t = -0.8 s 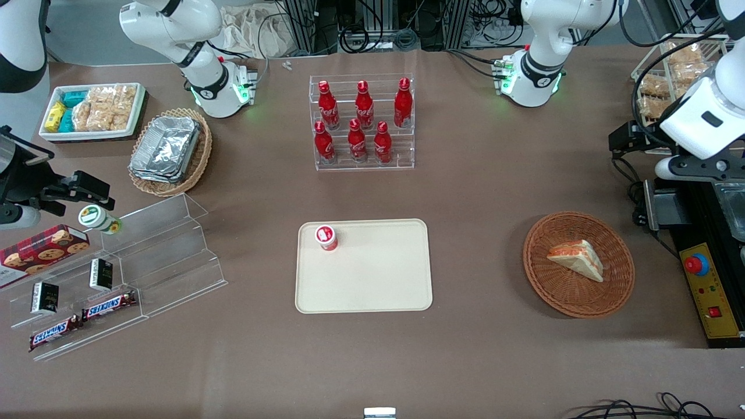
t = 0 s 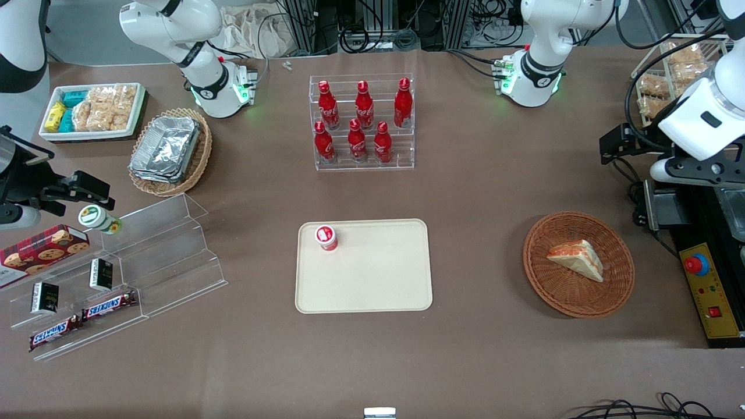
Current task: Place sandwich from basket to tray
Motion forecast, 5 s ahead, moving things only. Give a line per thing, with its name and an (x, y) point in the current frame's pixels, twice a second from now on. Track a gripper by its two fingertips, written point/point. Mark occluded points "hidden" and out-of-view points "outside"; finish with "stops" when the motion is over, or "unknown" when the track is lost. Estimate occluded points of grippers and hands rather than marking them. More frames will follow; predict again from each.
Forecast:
triangular sandwich: (577, 258) (577, 258) (577, 258) (577, 258) (579, 258) (570, 244) (520, 230) (438, 244) (412, 260) stops
gripper: (600, 162)/(651, 166) (611, 190)/(656, 185) (590, 249)/(615, 224) (577, 266)/(589, 237) (577, 268)/(583, 247) (590, 250)/(595, 239) (520, 223)/(527, 219) (414, 227)/(422, 227) (412, 254)/(418, 255) (405, 261)/(431, 267) (439, 254)/(477, 253)

